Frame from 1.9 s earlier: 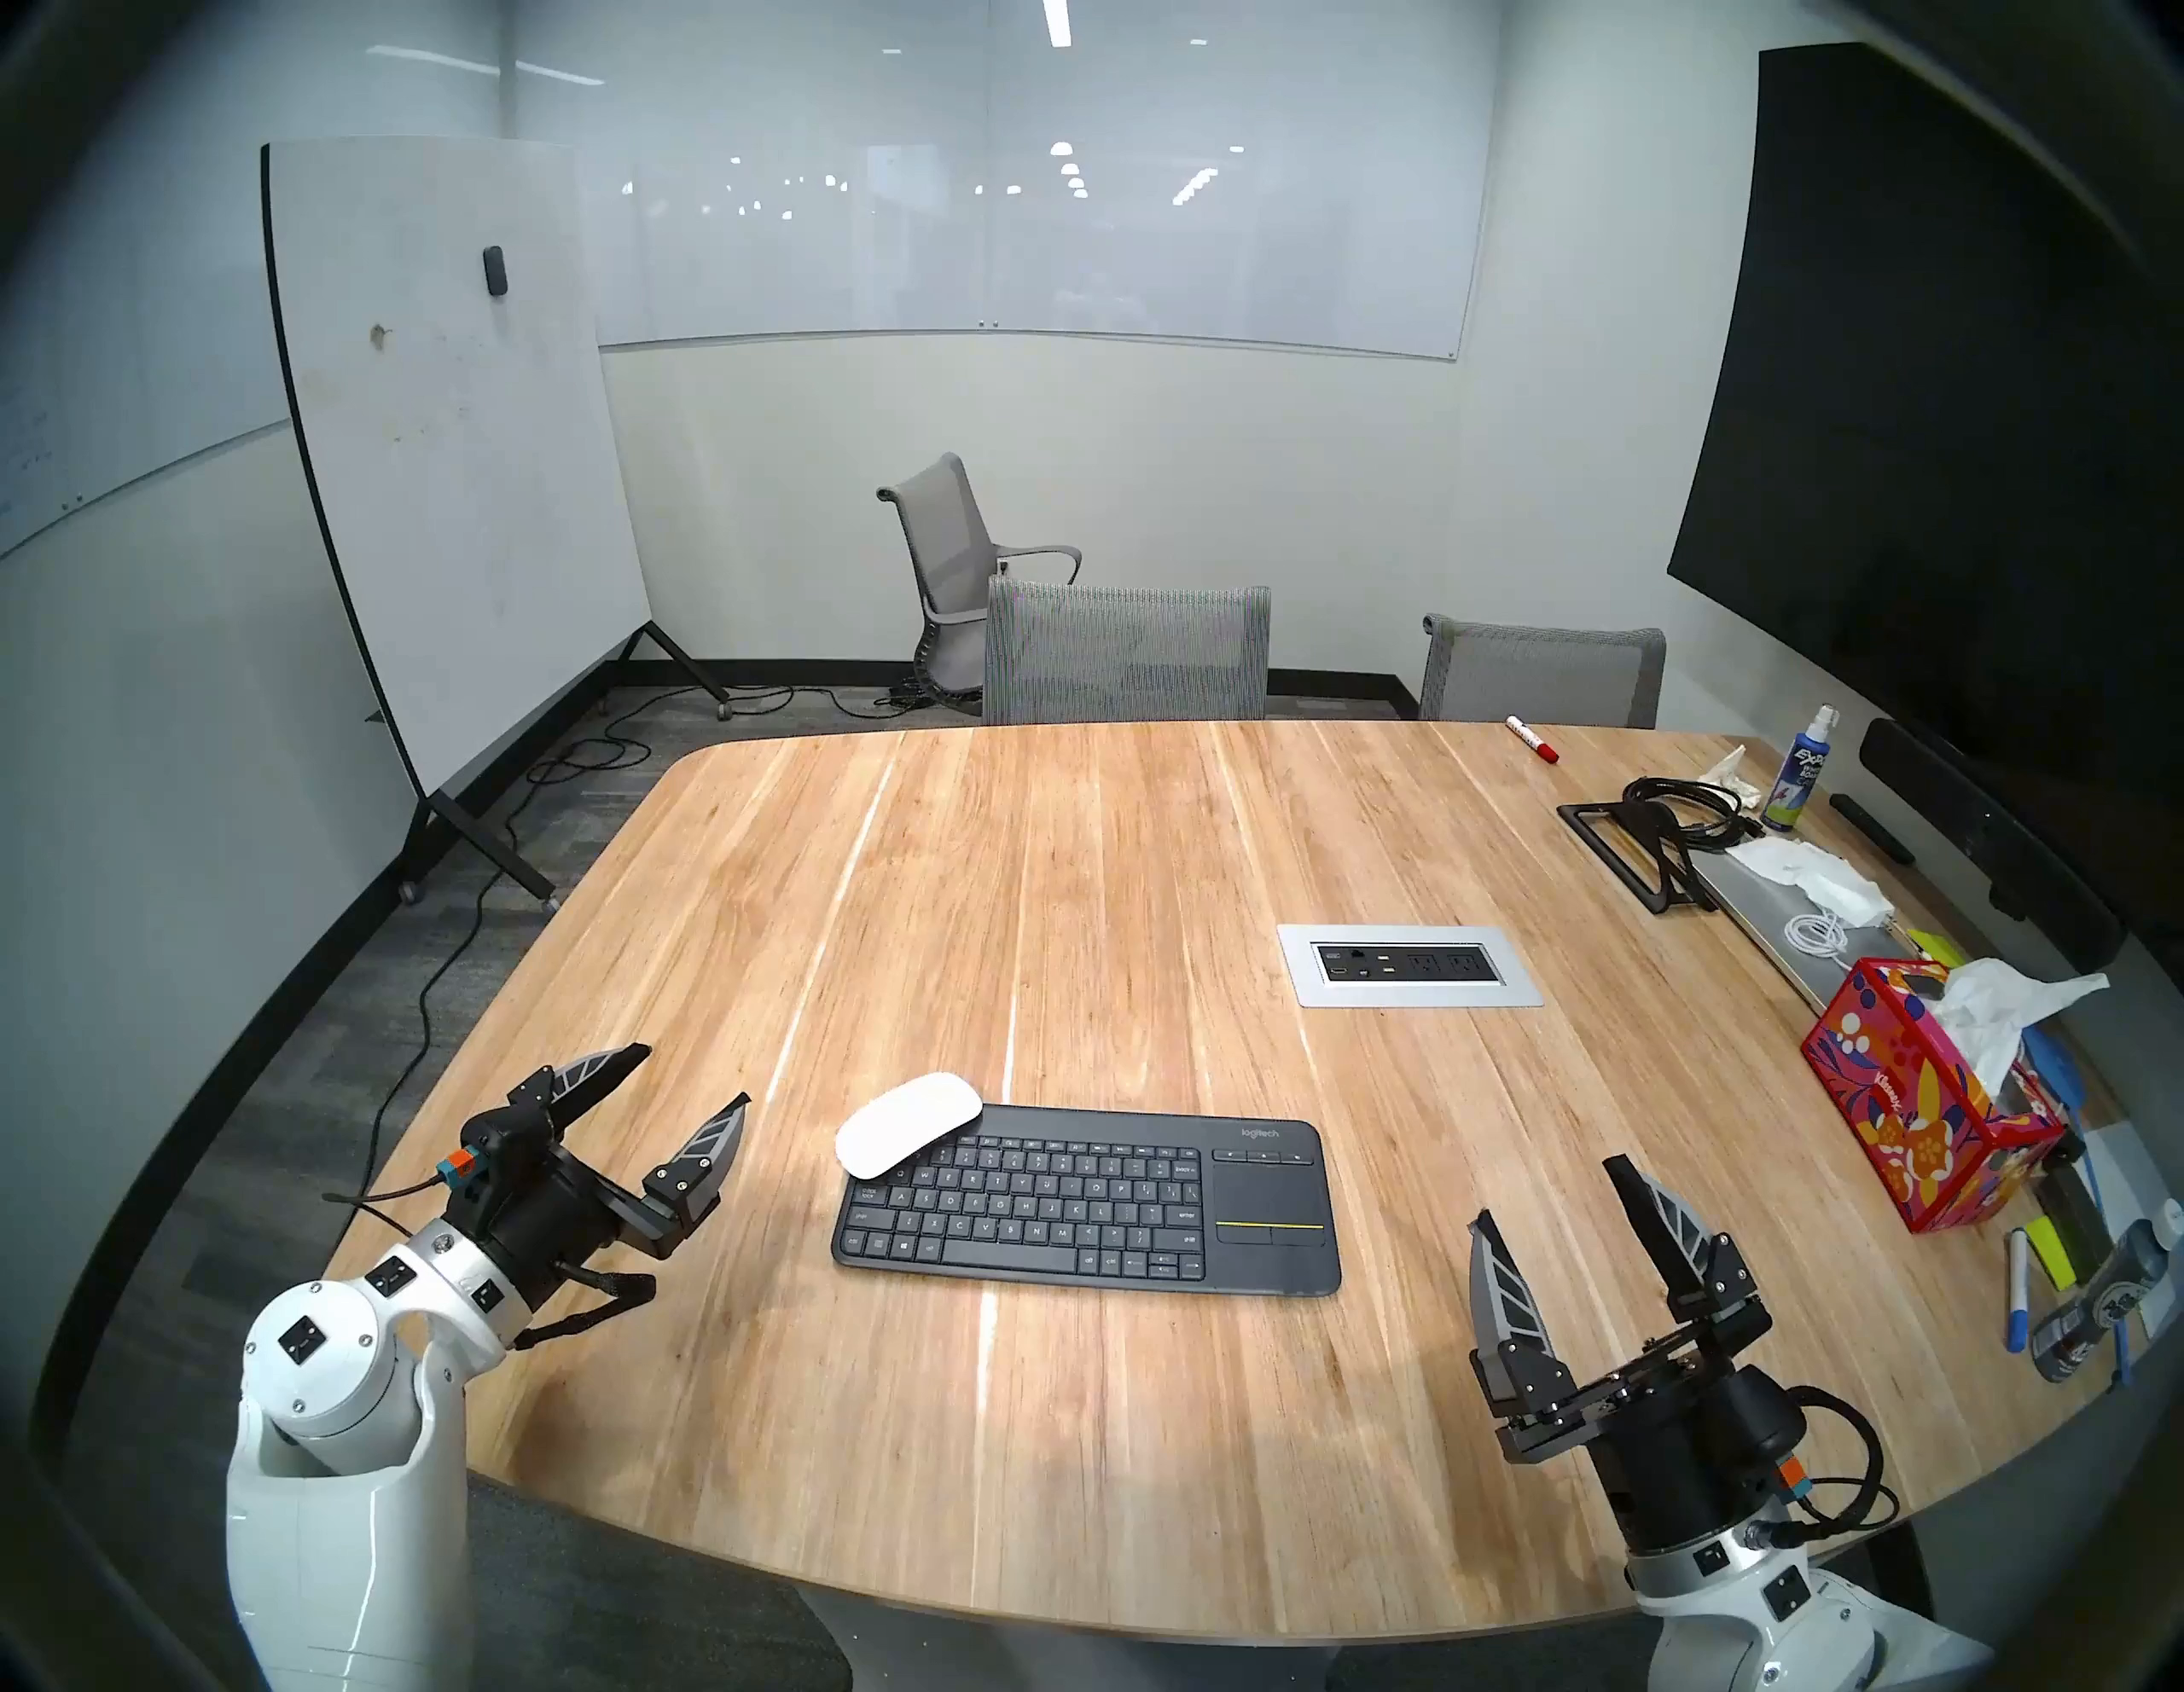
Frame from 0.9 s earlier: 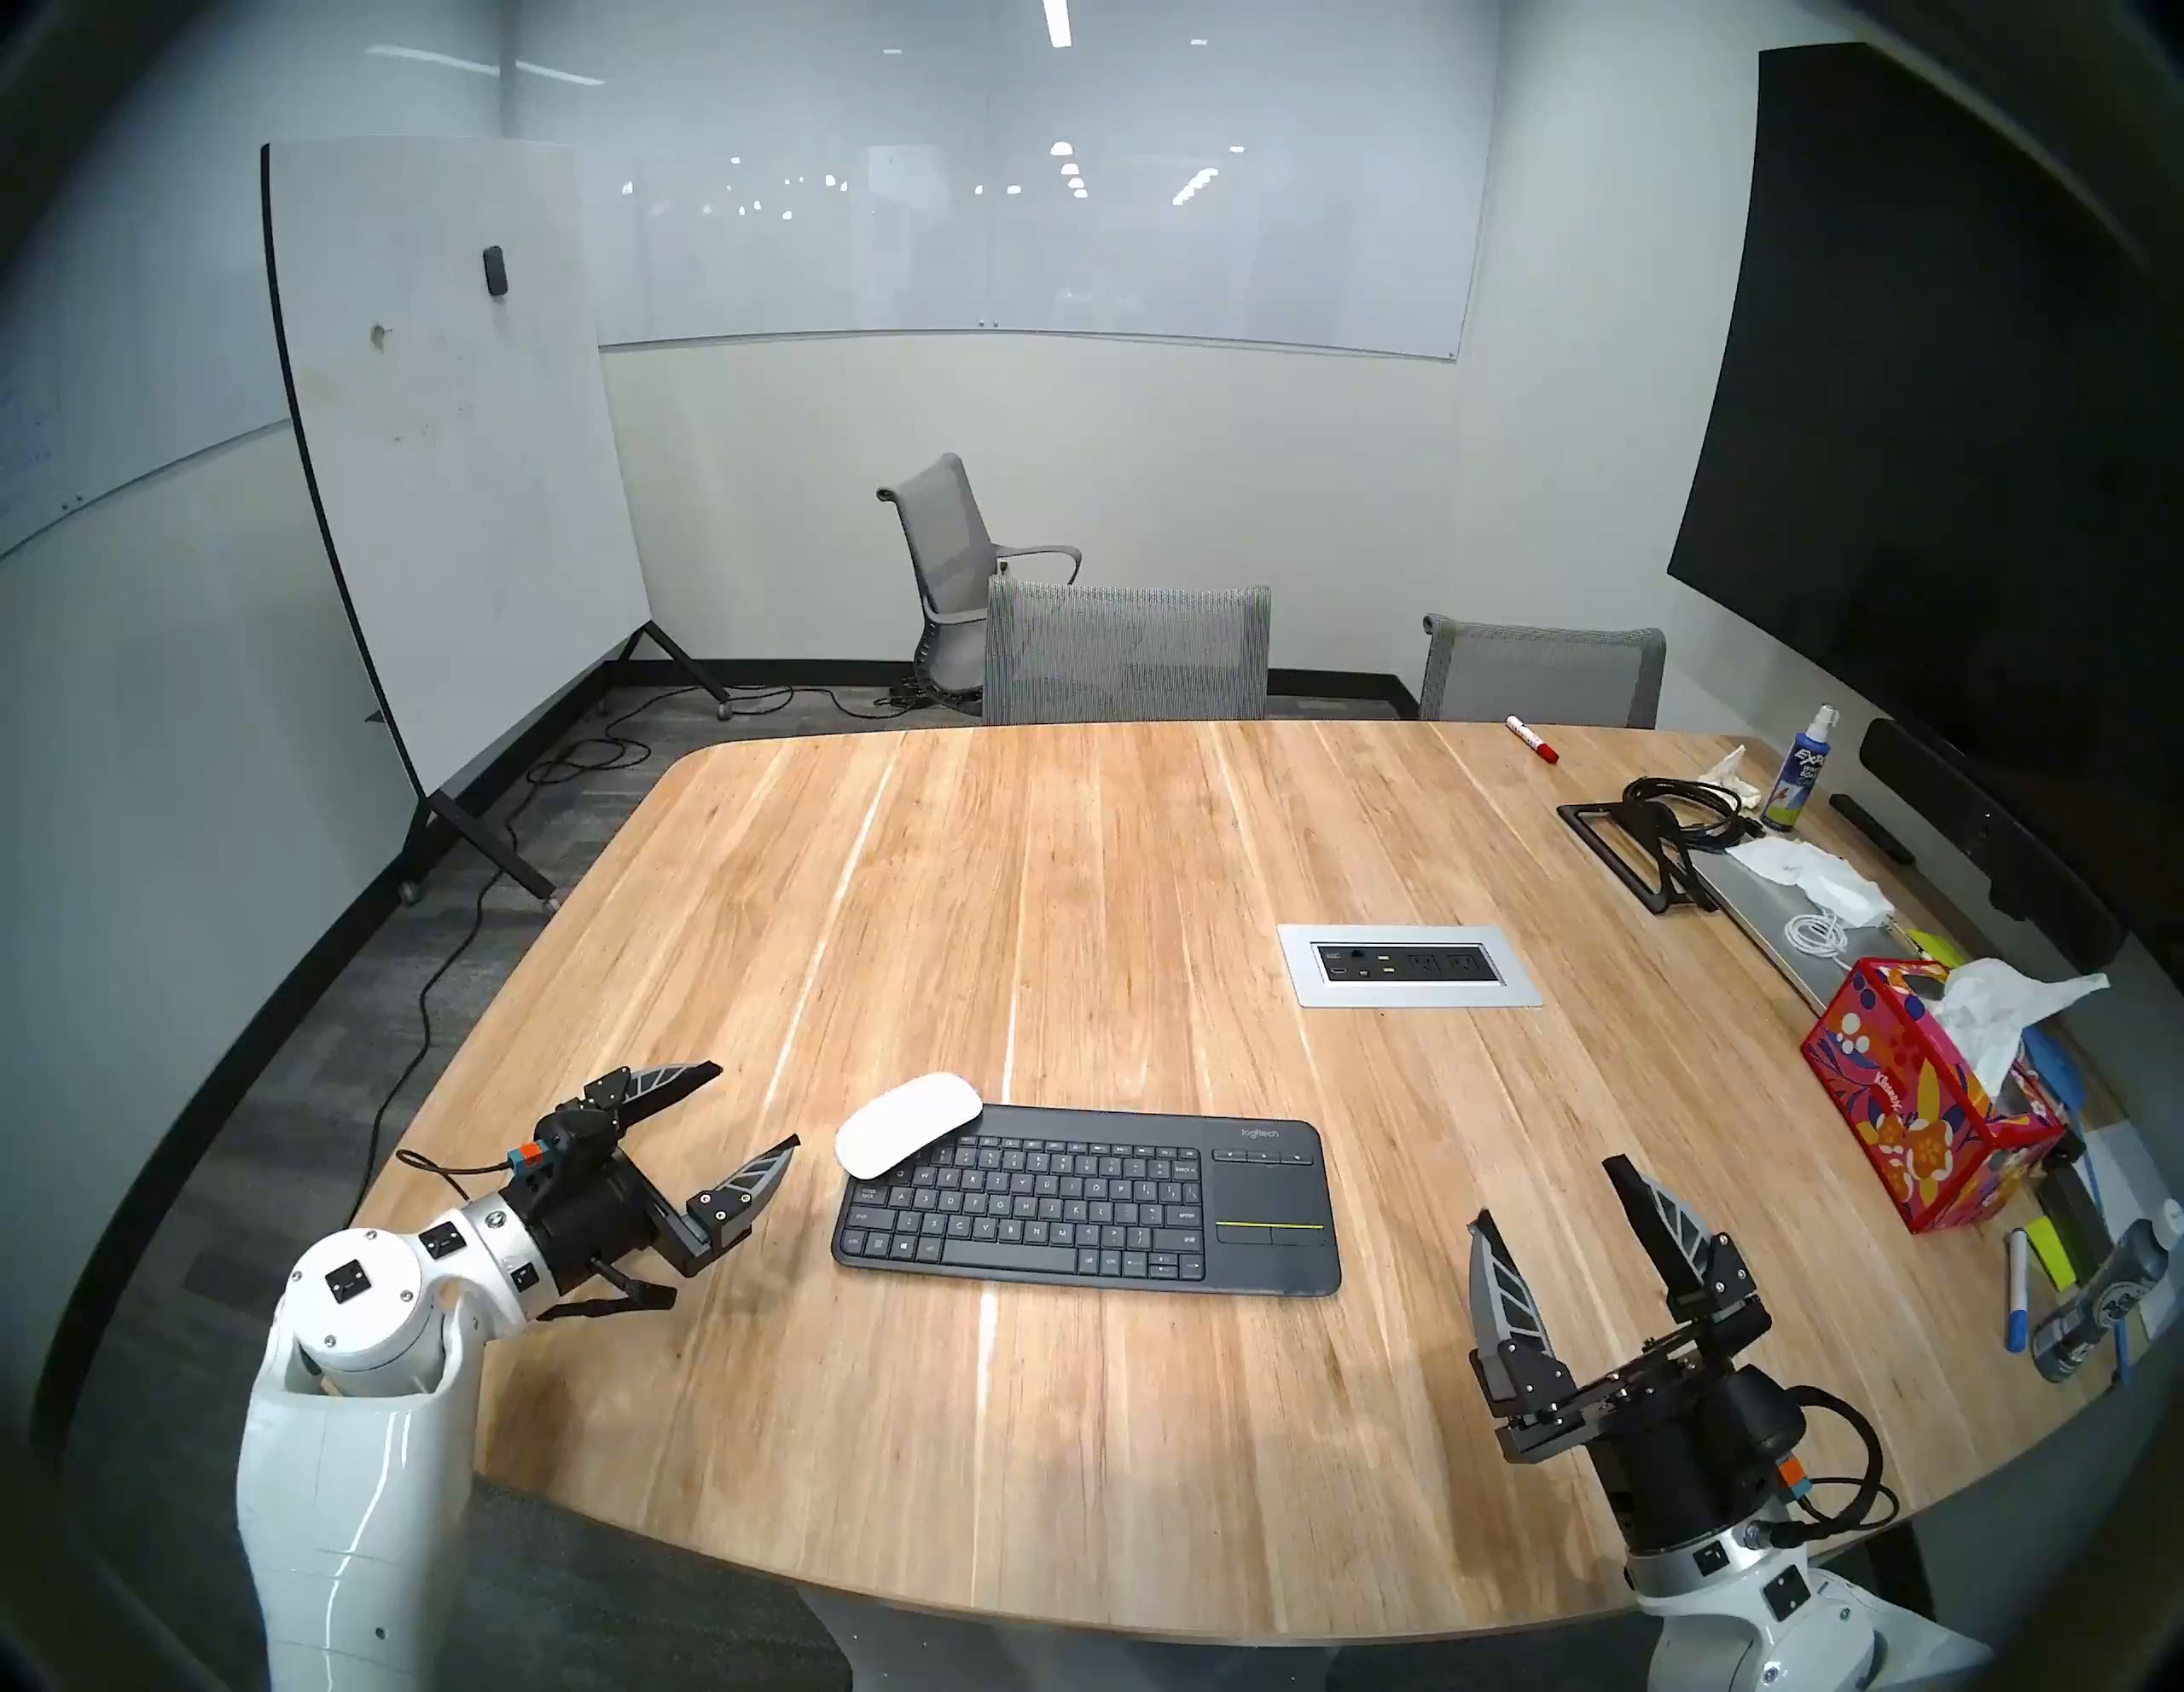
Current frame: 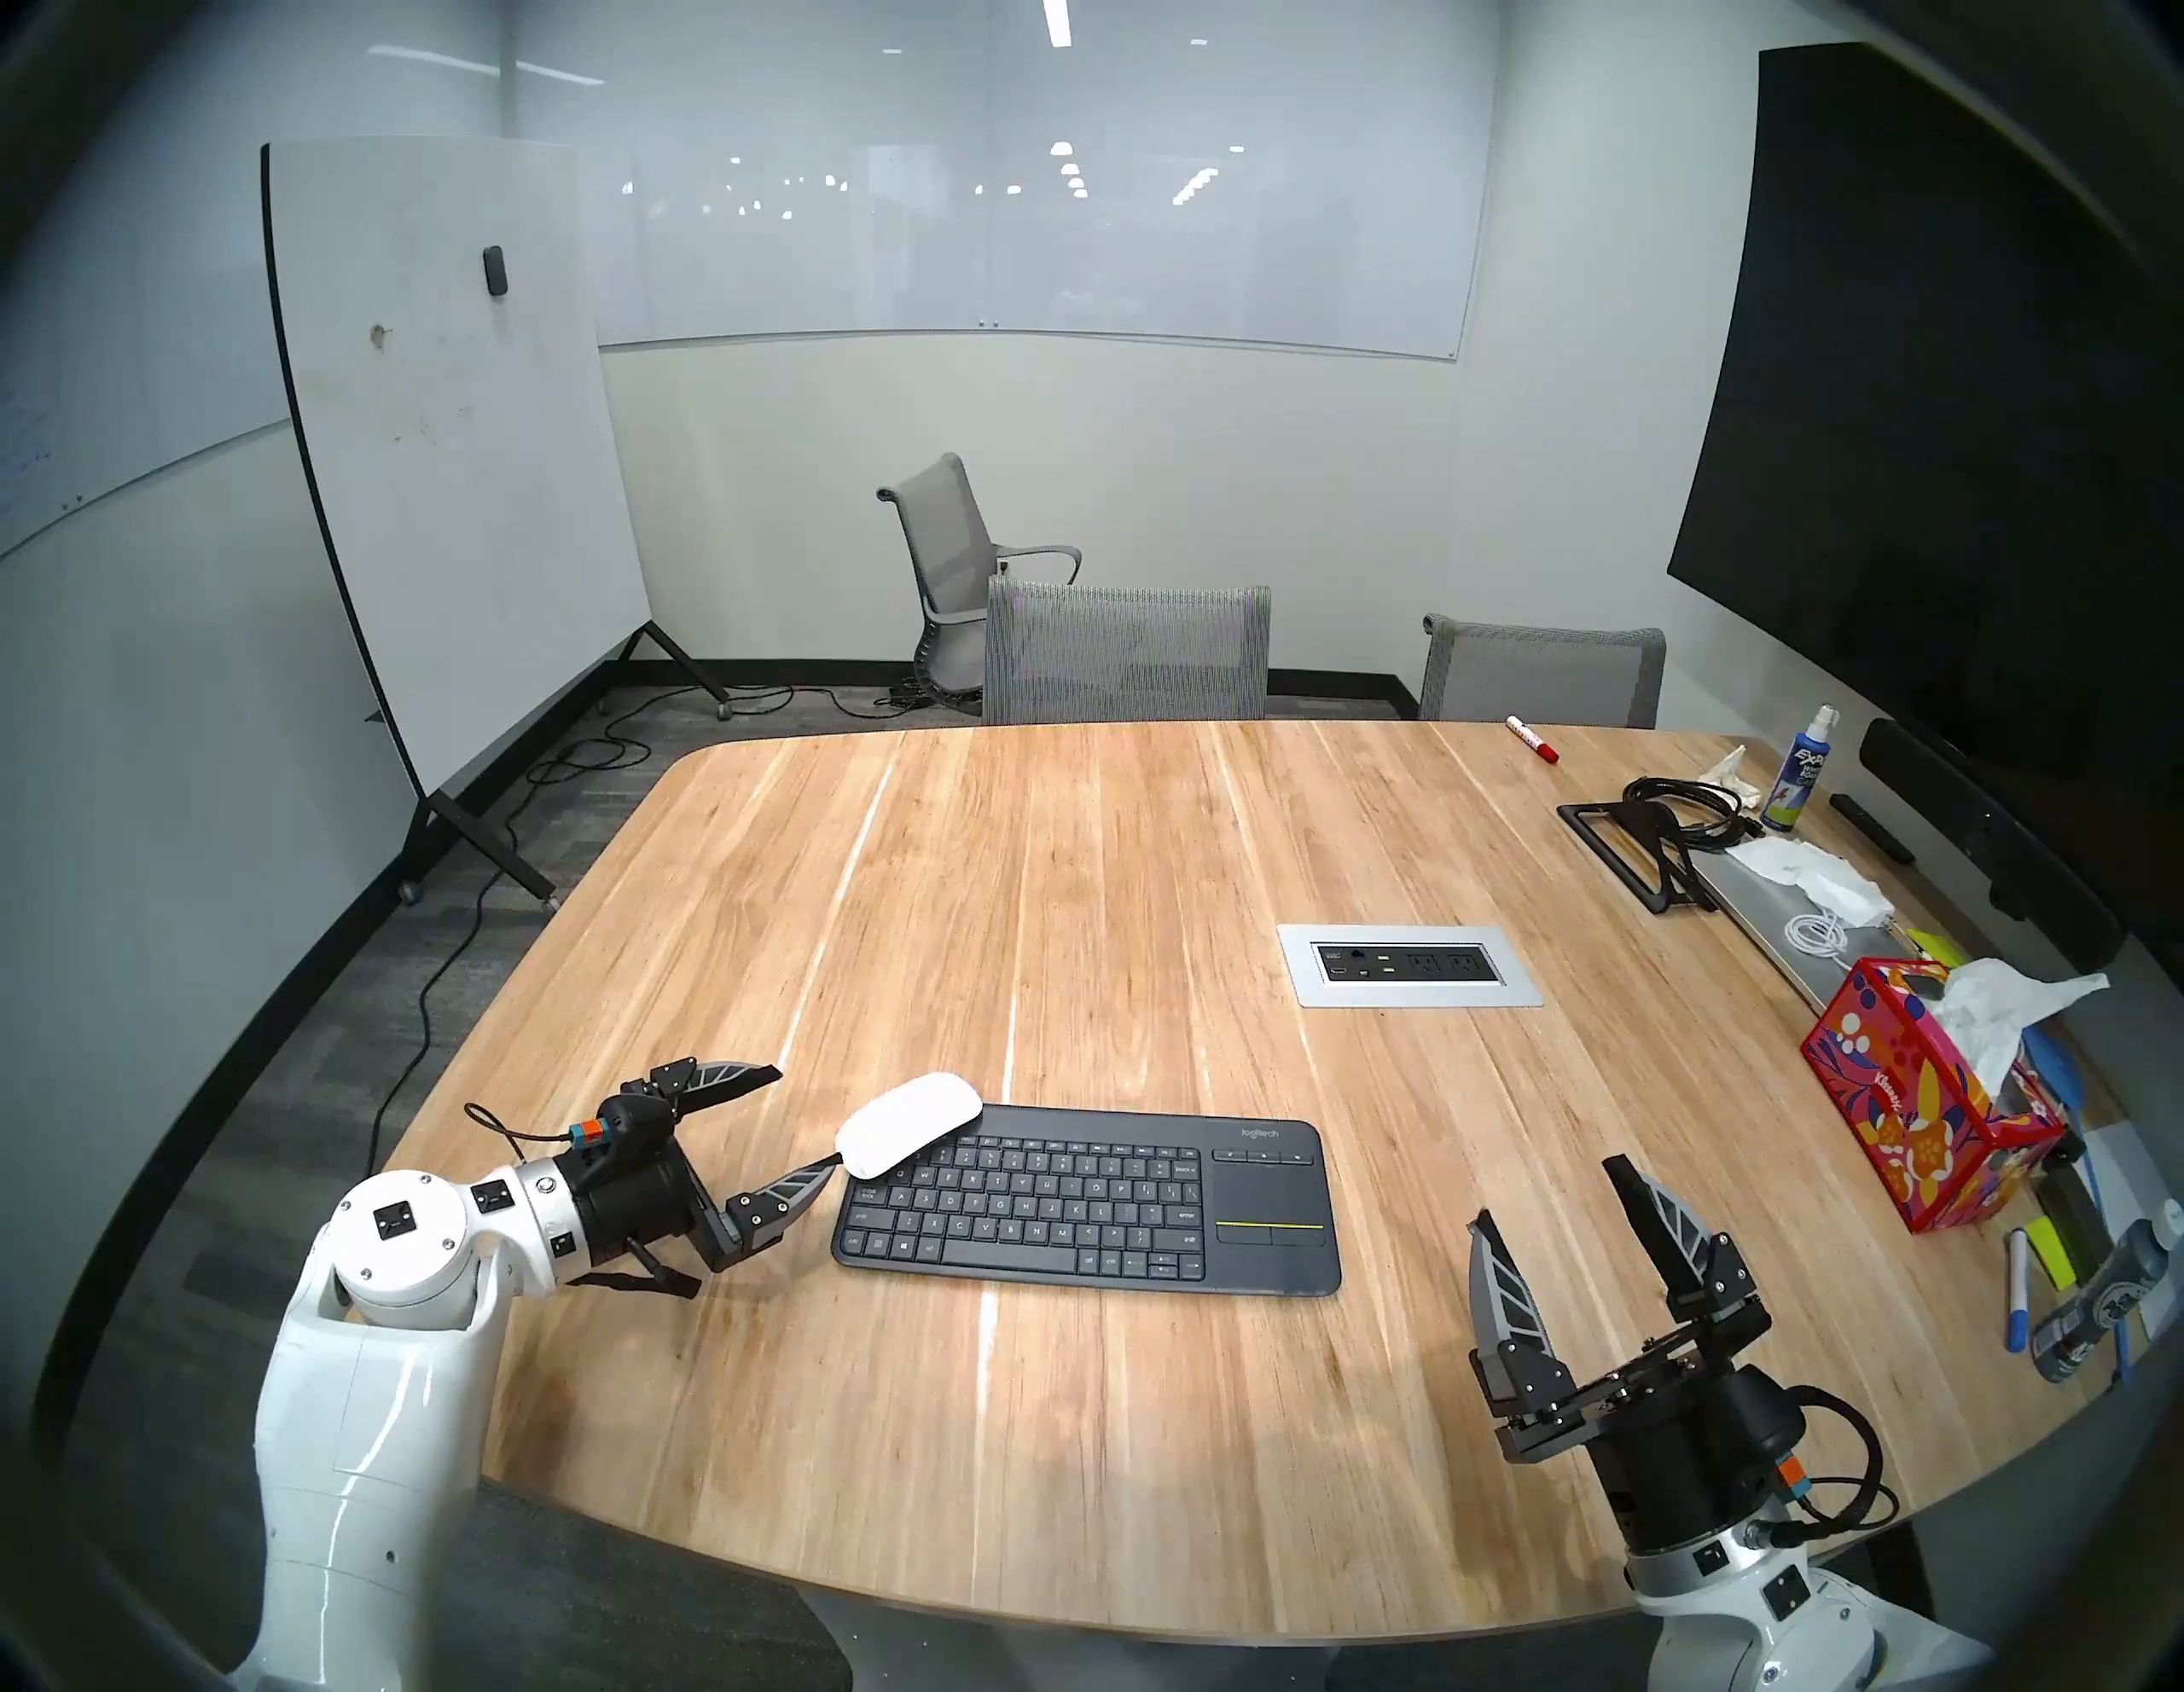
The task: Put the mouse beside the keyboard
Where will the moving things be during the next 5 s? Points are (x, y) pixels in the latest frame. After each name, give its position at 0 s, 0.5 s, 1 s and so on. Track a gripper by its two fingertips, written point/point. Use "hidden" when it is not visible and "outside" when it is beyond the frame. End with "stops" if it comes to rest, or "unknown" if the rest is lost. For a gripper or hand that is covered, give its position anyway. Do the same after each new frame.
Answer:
robot's left gripper: (786, 1070)/(841, 1147) (813, 1084)/(865, 1164) (847, 1118)/(894, 1201) (855, 1109)/(903, 1184) (850, 1086)/(898, 1157) (860, 1107)/(897, 1186) (863, 1093)/(897, 1171) (862, 1086)/(894, 1167) (864, 1100)/(887, 1177) (872, 1100)/(895, 1184) (879, 1090)/(907, 1167)

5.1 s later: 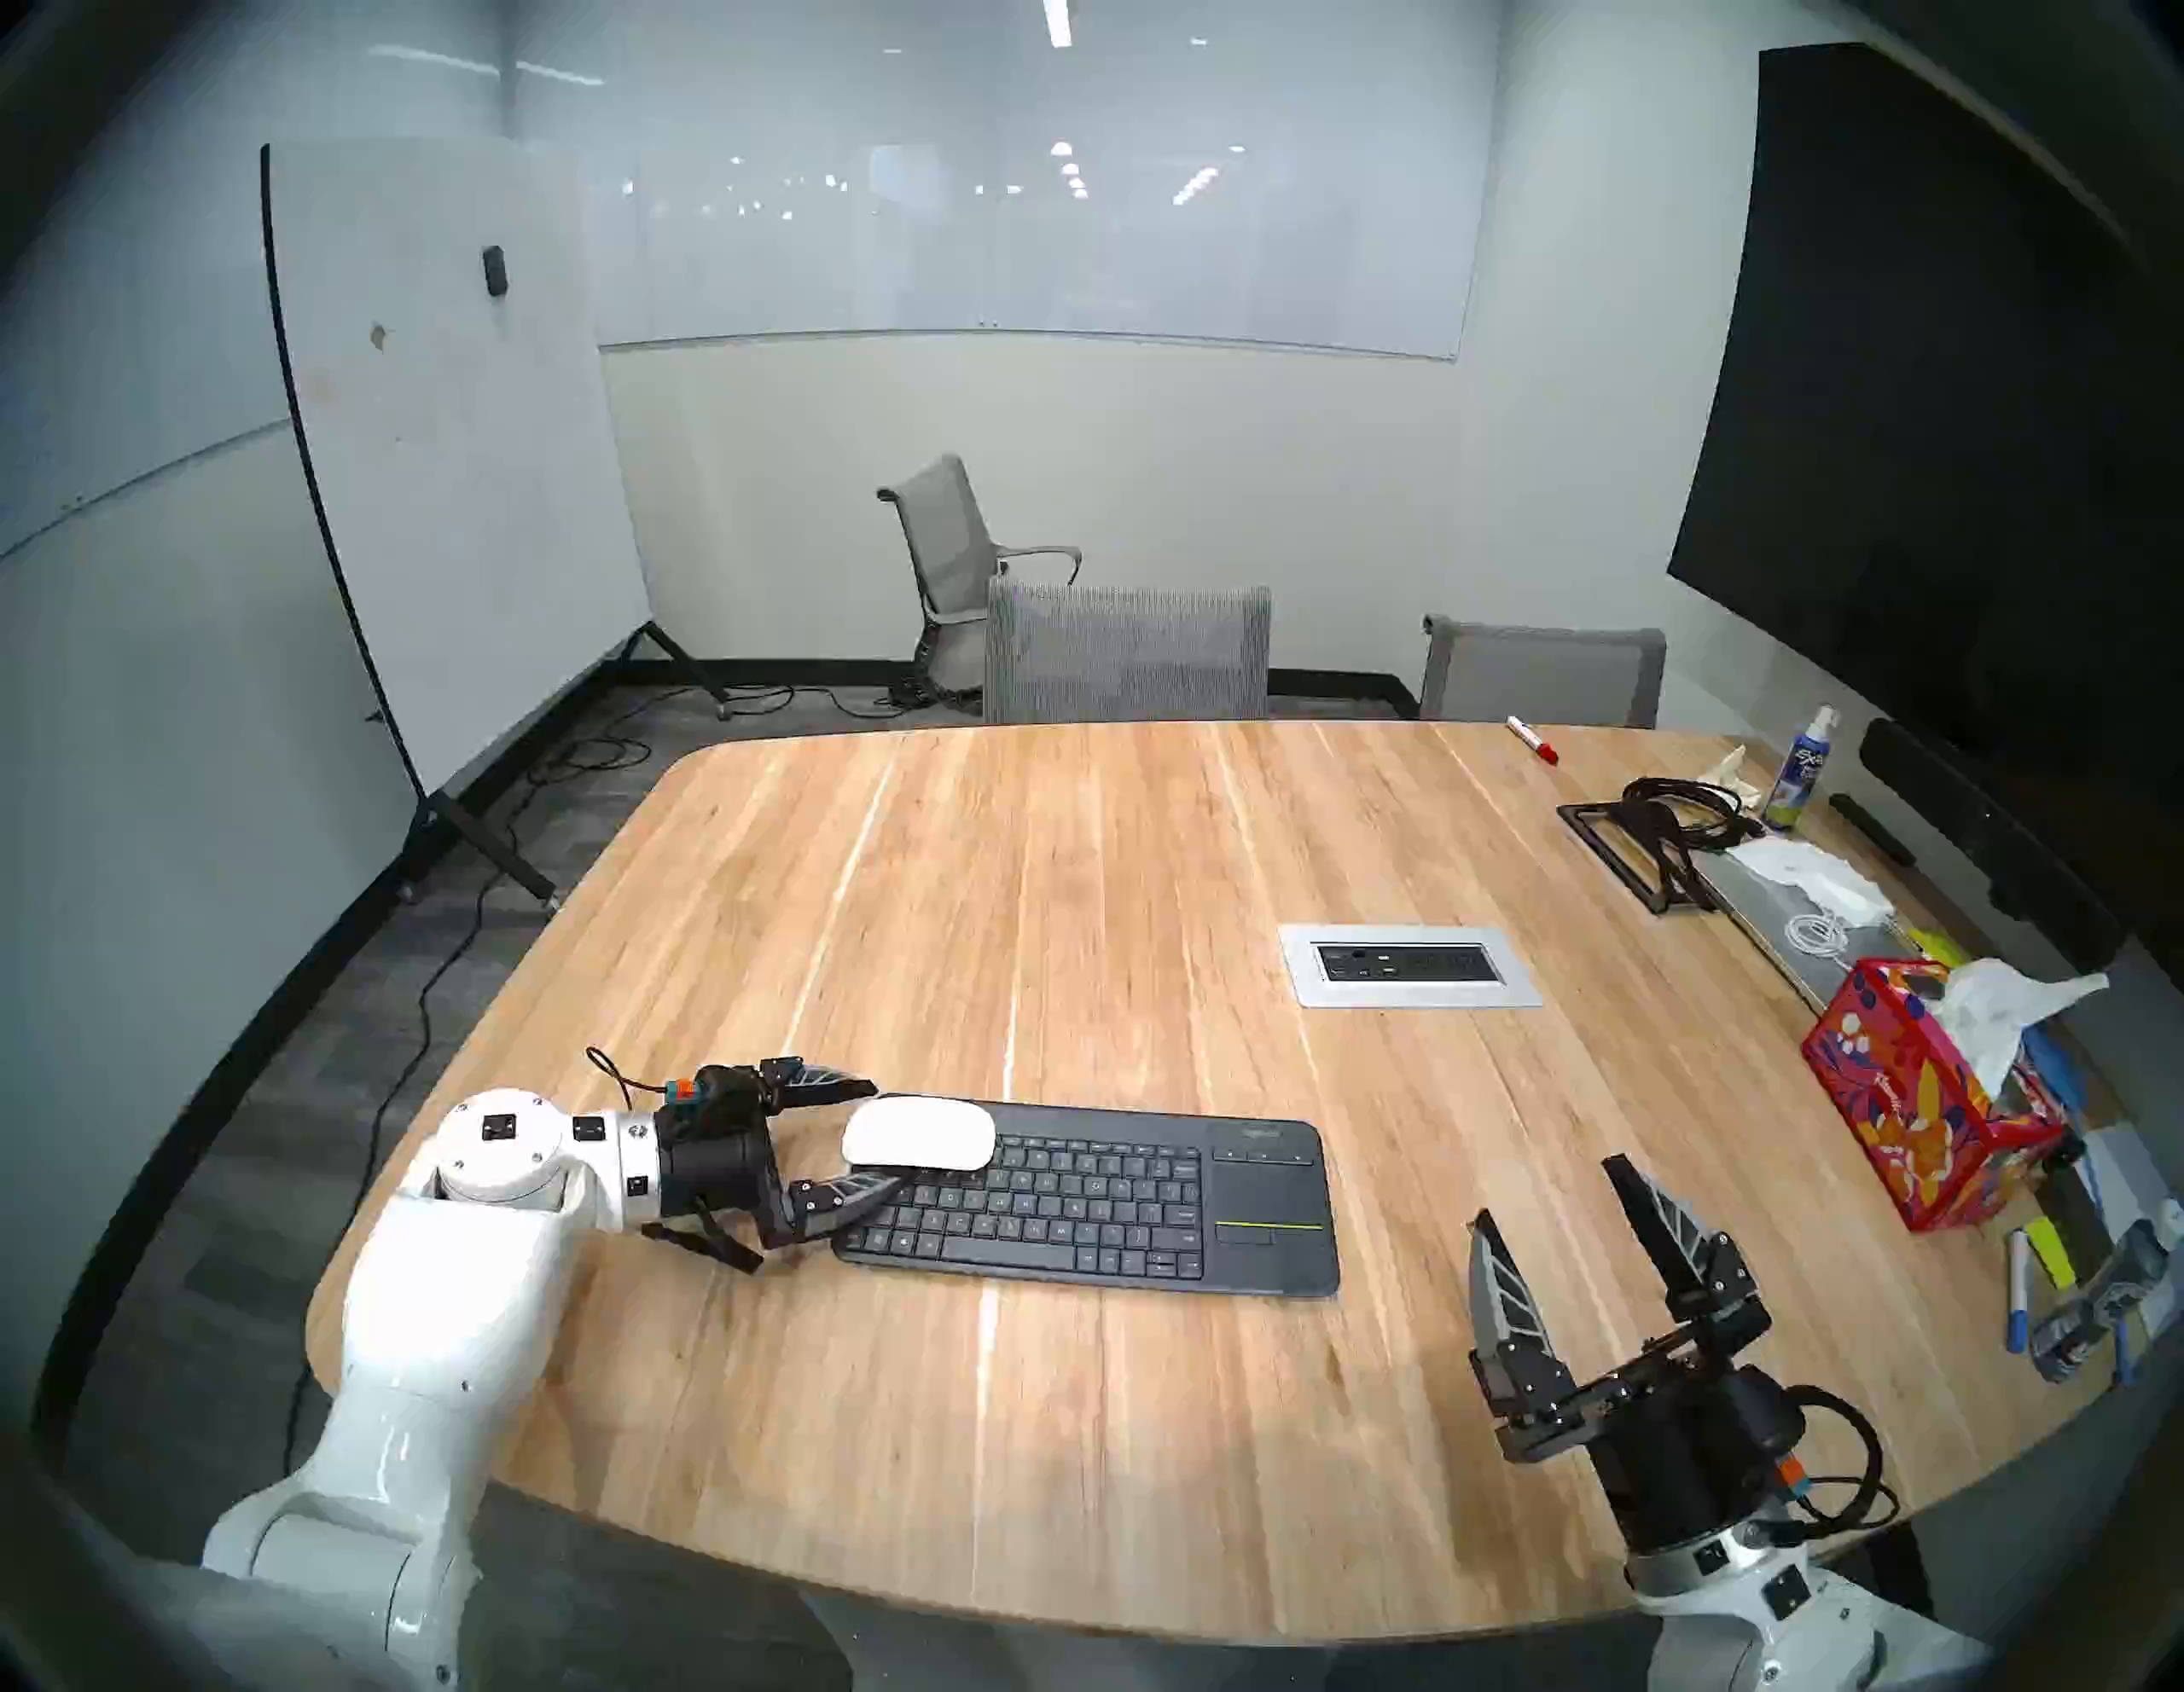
white computer mouse: (918, 1136) (1014, 1129) (1033, 1121) stops
robot's left gripper: (879, 1087)/(907, 1164) (884, 1090)/(909, 1166) (870, 1094)/(886, 1148) (759, 1063)/(793, 1143) (782, 1035)/(816, 1124) (852, 1086)/(885, 1179) (912, 1076)/(947, 1166) (933, 1067)/(971, 1153) (955, 1079)/(991, 1167) (989, 1078)/(1025, 1165) (1006, 1076)/(1044, 1156)

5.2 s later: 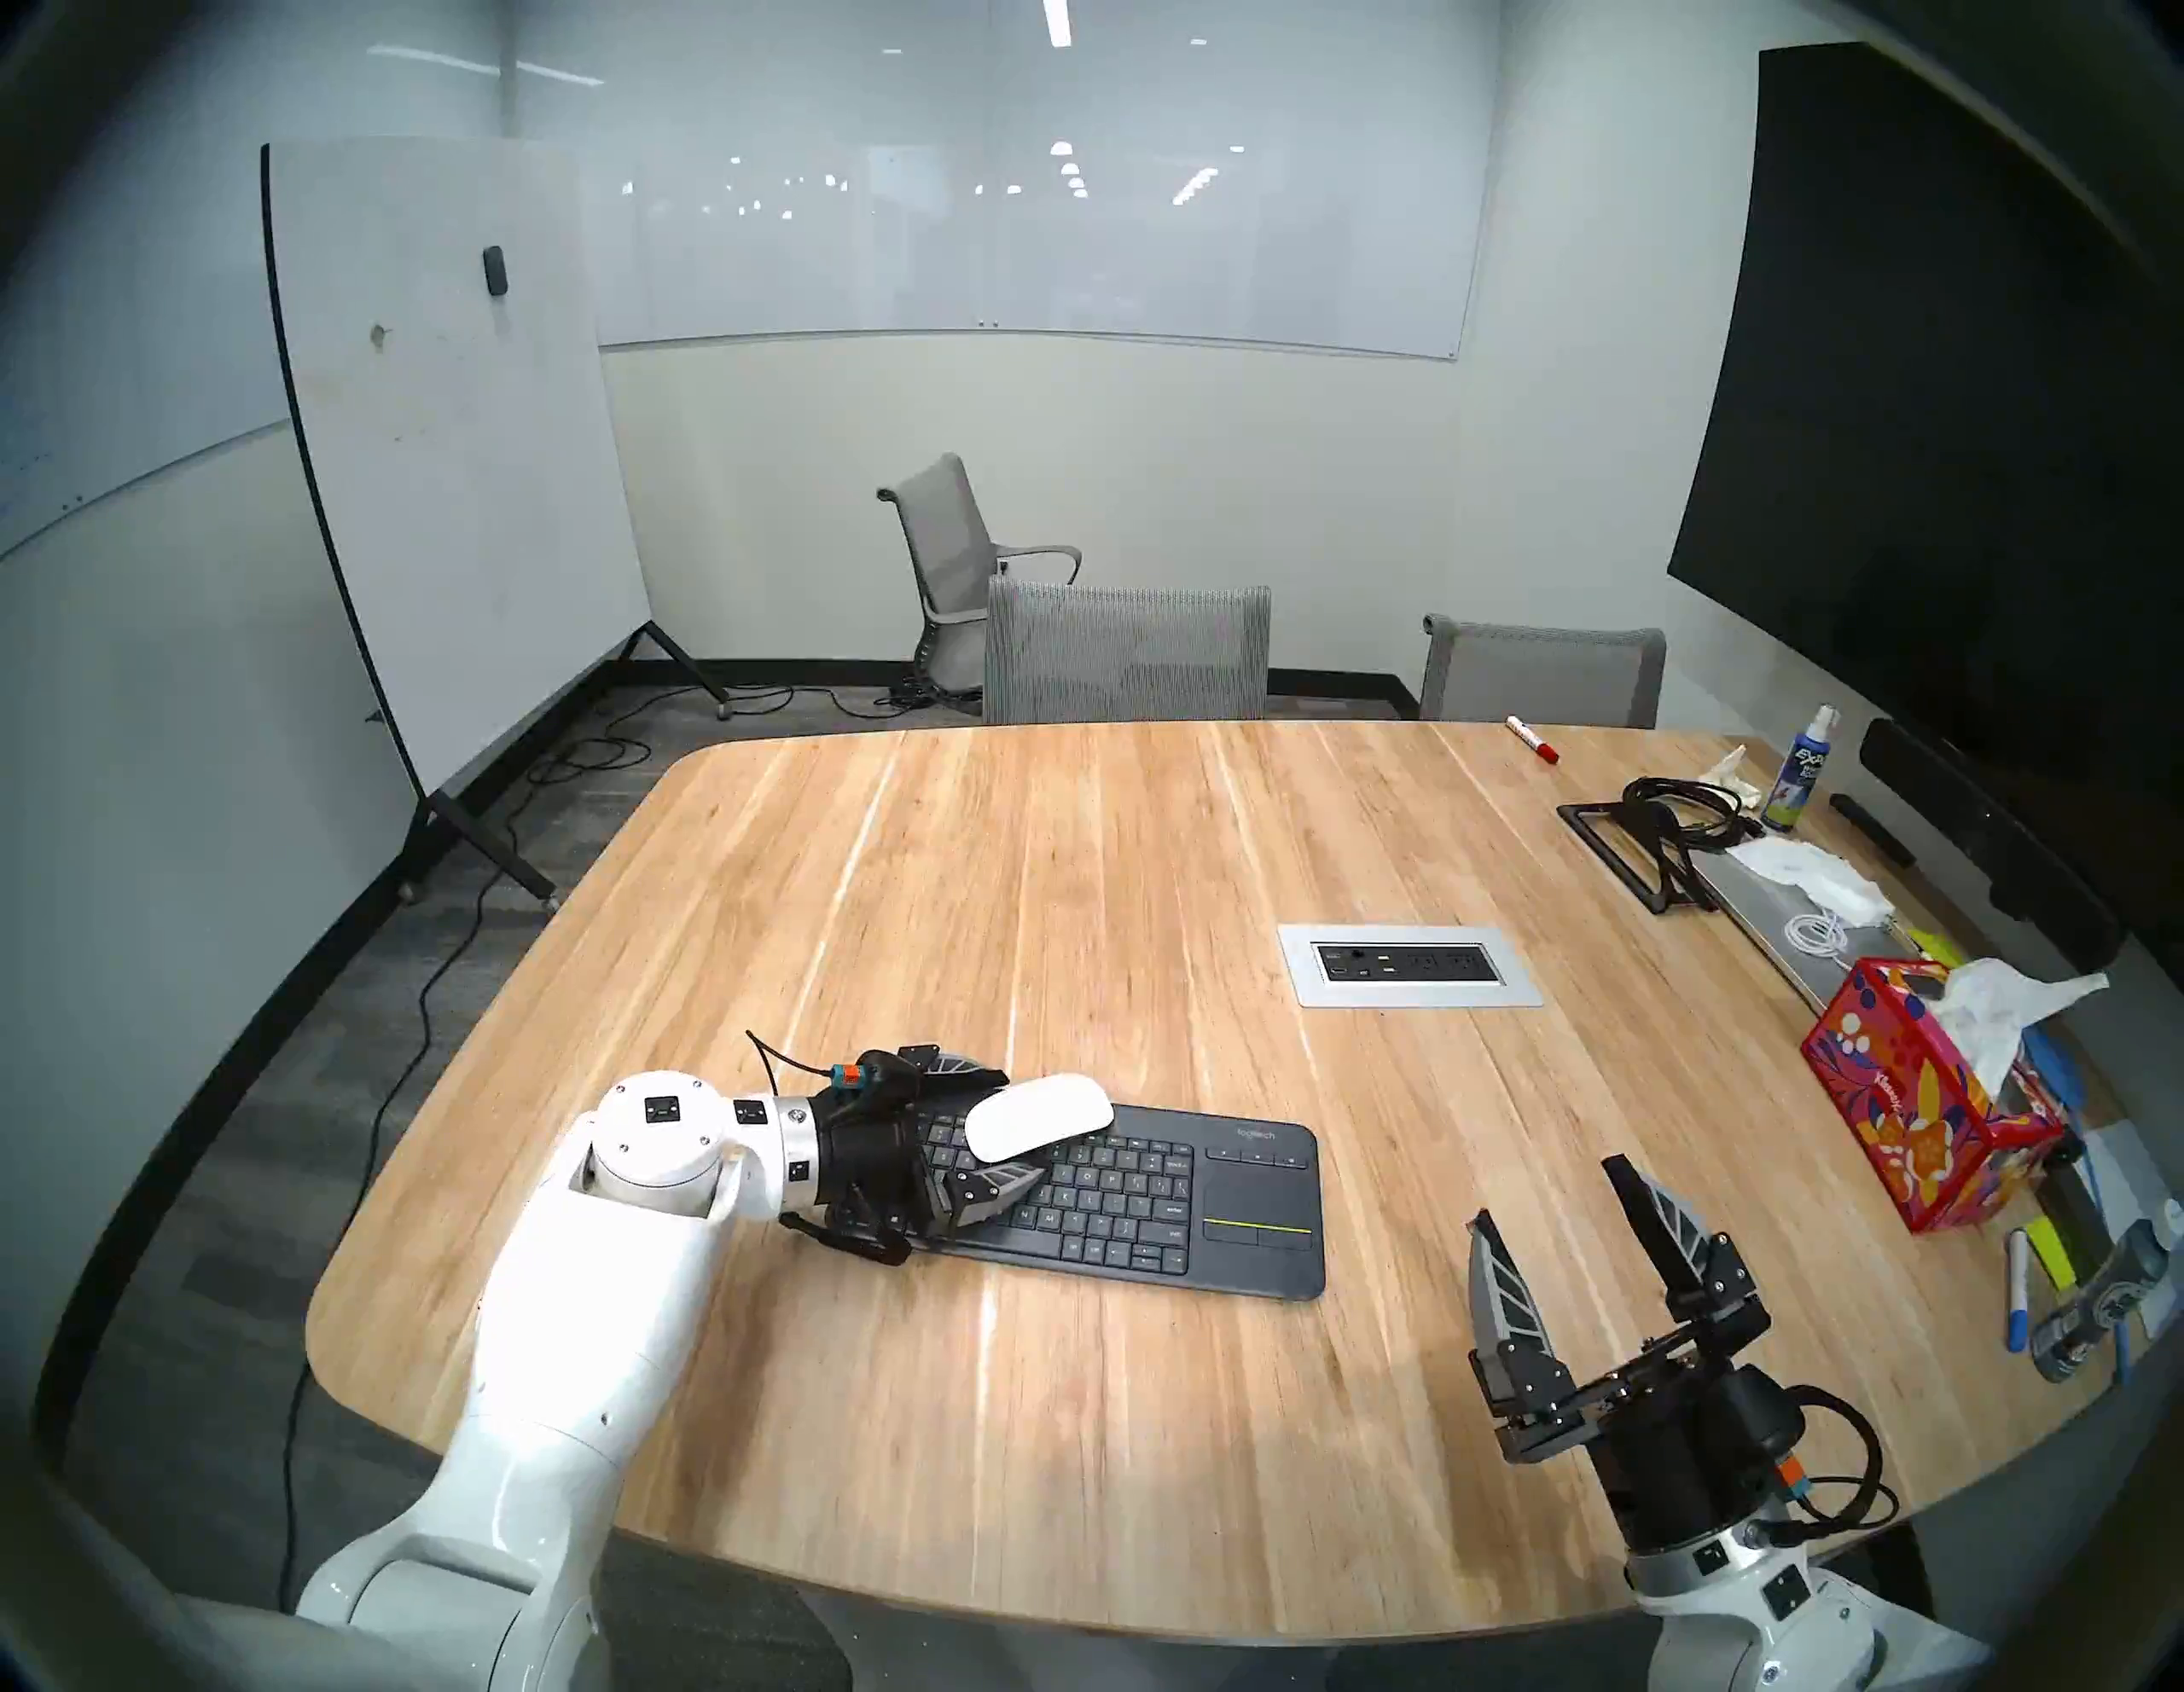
white computer mouse: (1037, 1119) (1044, 1095) (1006, 1074) (962, 1061) (891, 1094) (826, 1190) (836, 1303) (919, 1344) (992, 1368) (1050, 1368) (1104, 1367)
robot's left gripper: (1011, 1079)/(1050, 1157) (1023, 1066)/(1061, 1142) (1012, 1063)/(1033, 1104) (944, 1043)/(966, 1086) (874, 1071)/(900, 1115) (816, 1165)/(835, 1221) (829, 1273)/(840, 1343) (915, 1328)/(922, 1398) (988, 1329)/(993, 1398) (1039, 1332)/(1043, 1401) (1099, 1334)/(1105, 1402)

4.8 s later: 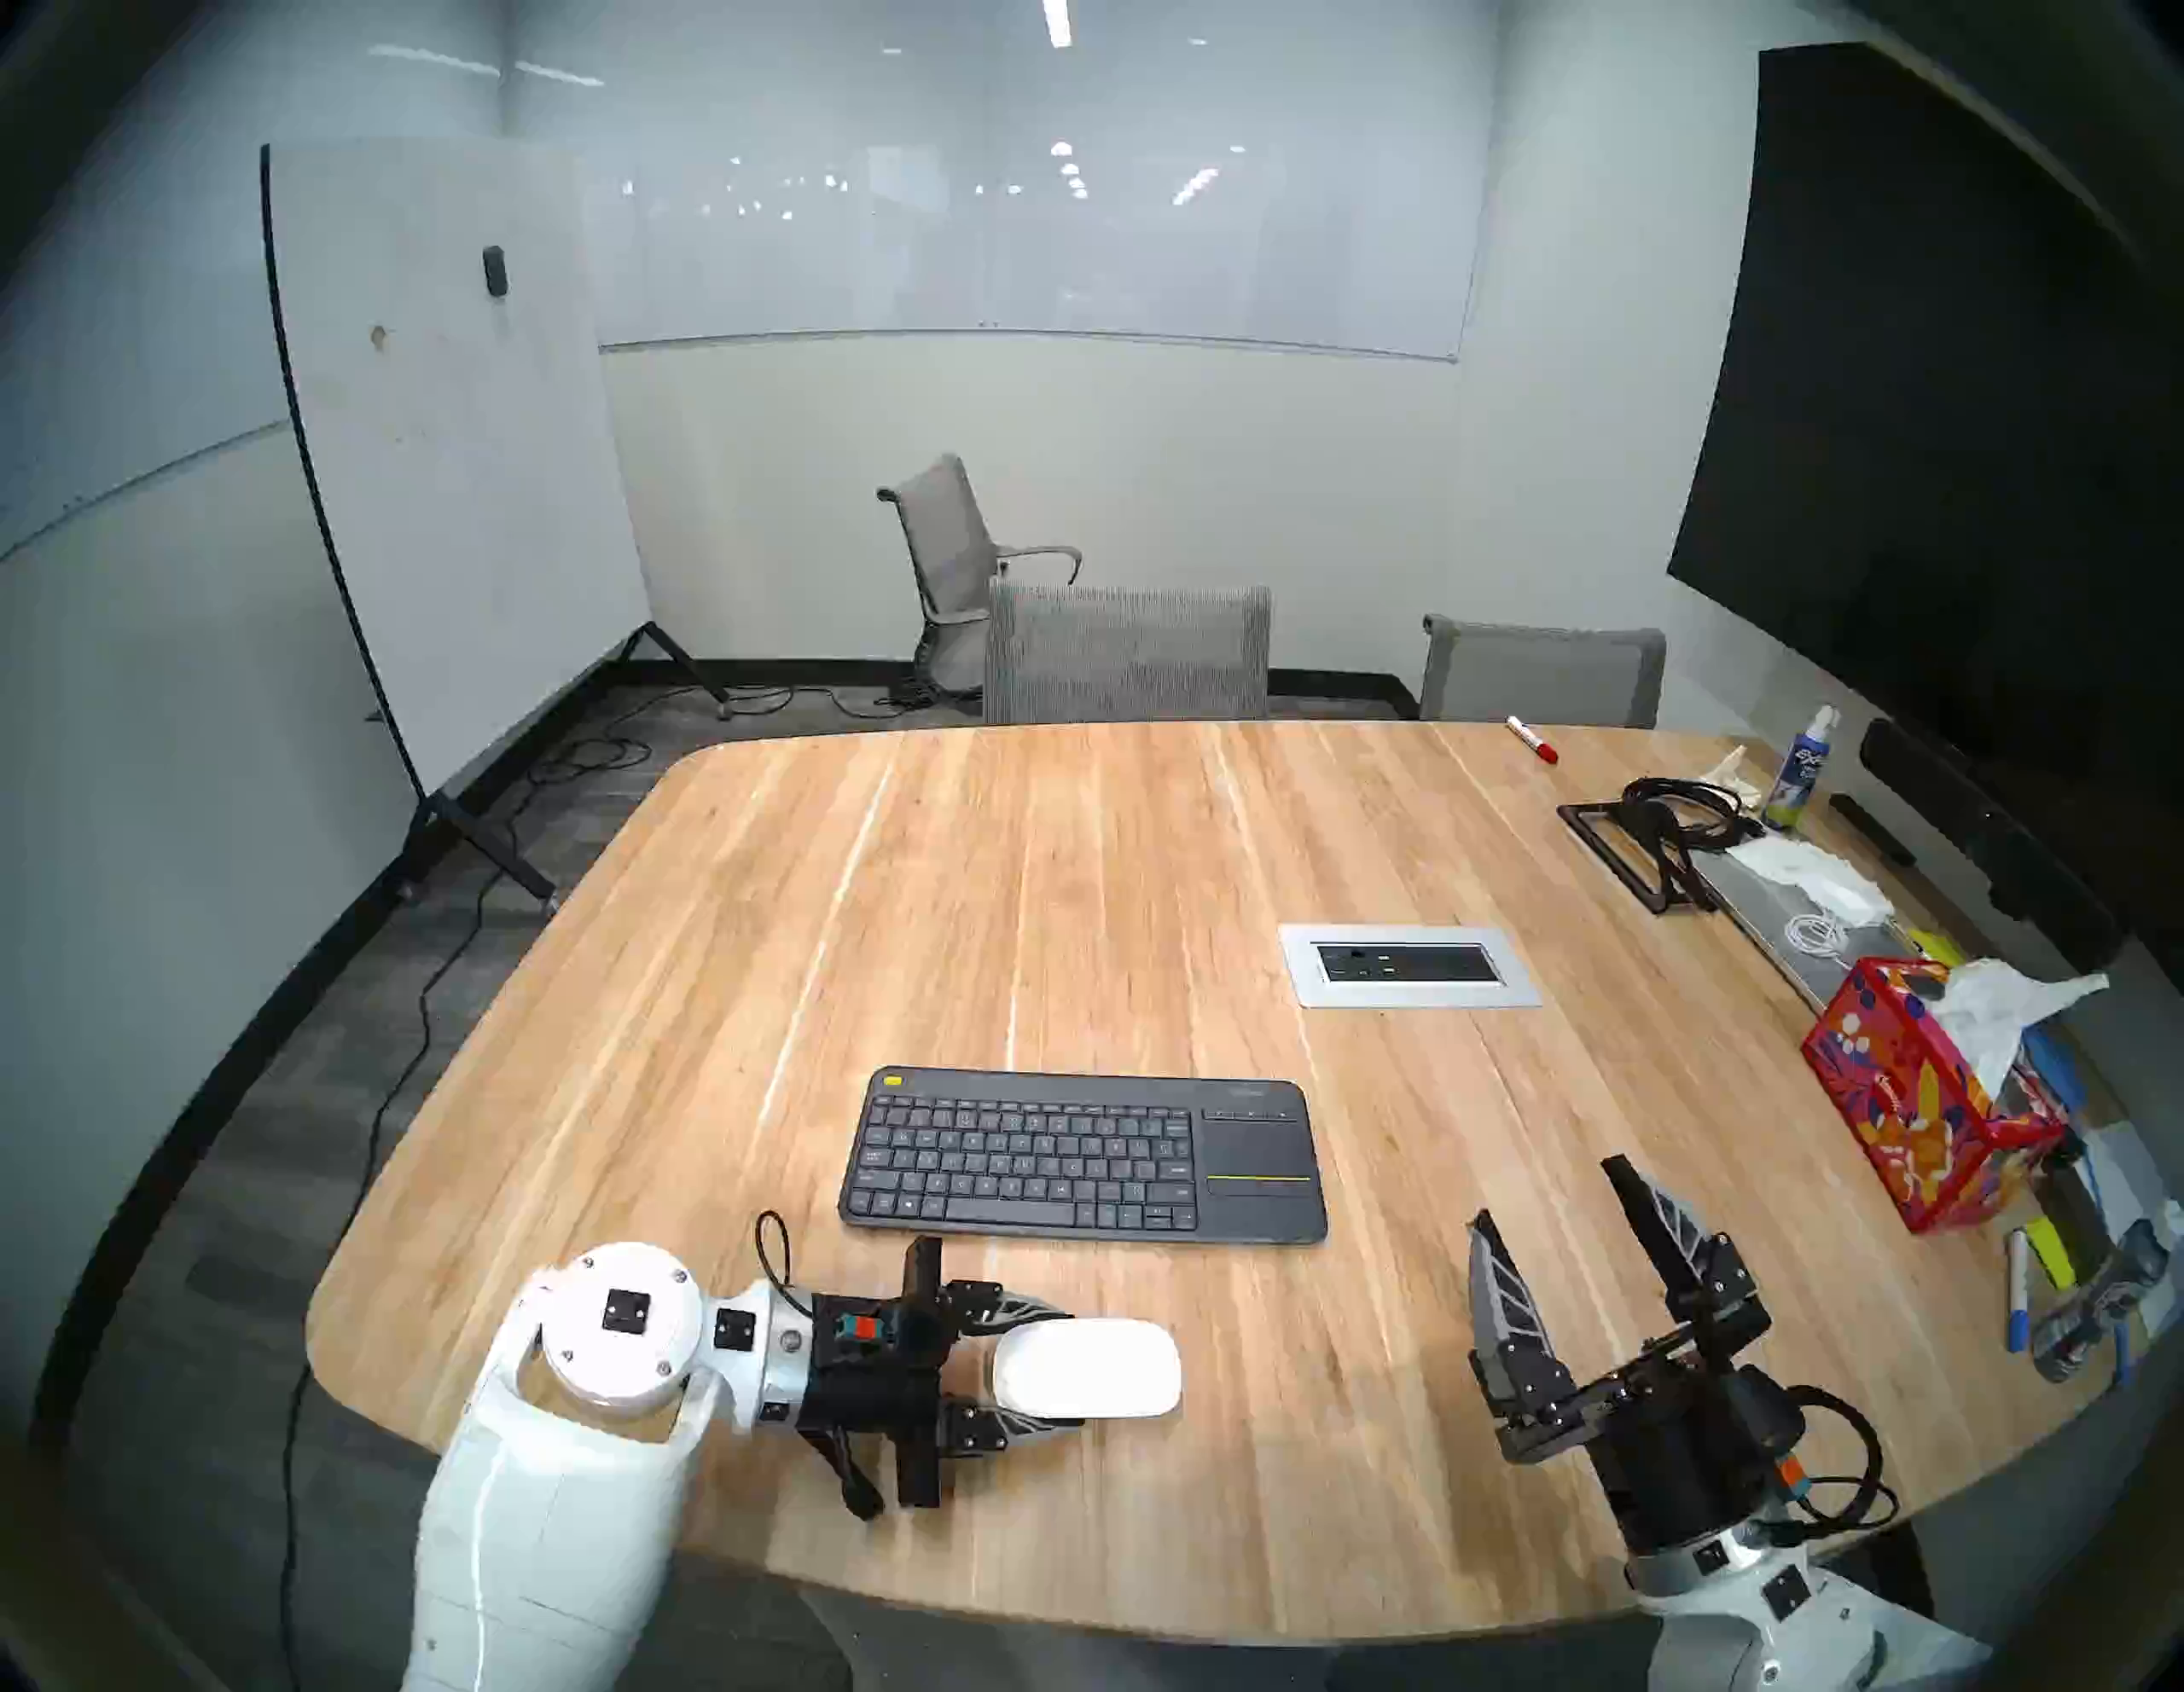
white computer mouse: (1085, 1368) (1133, 1365) (1170, 1358) (1180, 1373) stops
robot's left gripper: (1077, 1333)/(1083, 1401) (1123, 1333)/(1130, 1400) (1158, 1325)/(1166, 1391) (1174, 1343)/(1178, 1410) (1166, 1324)/(1170, 1442) (1031, 1204)/(1053, 1320) (852, 1121)/(899, 1216) (753, 1073)/(824, 1136) stops
robot's right gripper: (1597, 1160)/(1476, 1209) (1597, 1160)/(1476, 1209) (1597, 1160)/(1476, 1209) (1597, 1160)/(1476, 1209) (1597, 1160)/(1476, 1209) (1597, 1160)/(1476, 1209) (1597, 1160)/(1476, 1209) (1597, 1160)/(1476, 1210) (1621, 1150)/(1508, 1206) (1603, 1180)/(1497, 1266) (1594, 1256)/(1512, 1367)

